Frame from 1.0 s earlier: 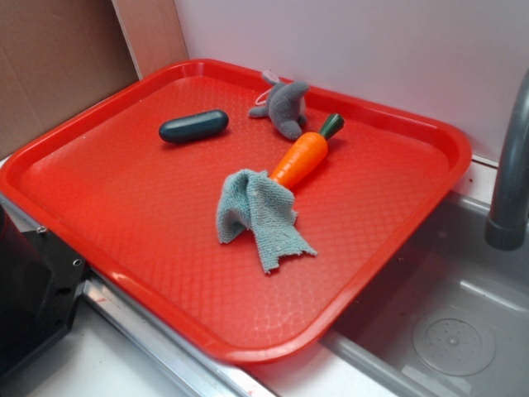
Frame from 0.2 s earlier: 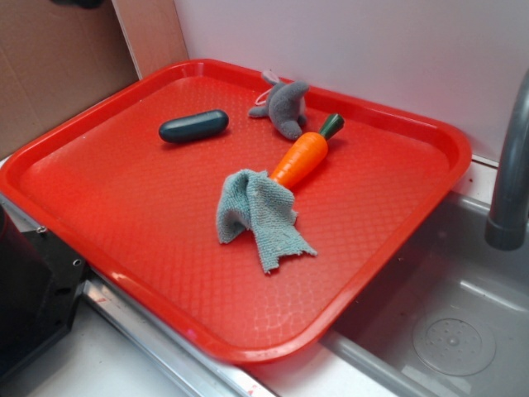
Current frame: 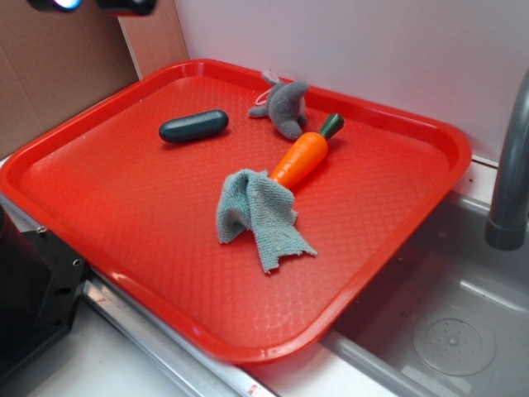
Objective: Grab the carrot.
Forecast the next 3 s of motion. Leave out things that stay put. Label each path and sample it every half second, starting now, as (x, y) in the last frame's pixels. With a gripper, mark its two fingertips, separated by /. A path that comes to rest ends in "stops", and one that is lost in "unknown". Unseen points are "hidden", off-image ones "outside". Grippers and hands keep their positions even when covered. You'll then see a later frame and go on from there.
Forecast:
orange toy carrot: (303, 156) (303, 156) (303, 156) (307, 159) (311, 162) (271, 118) (201, 41)
light blue cloth: (260, 216) (260, 216) (260, 216) (261, 217) (262, 217) (256, 215) (246, 211)
robot's right gripper: (76, 13)/(136, 14) (189, 64)/(260, 60) (255, 125)/(319, 129) (274, 160)/(333, 169) (302, 168)/(342, 174) (279, 139)/(319, 147) (198, 43)/(239, 44)

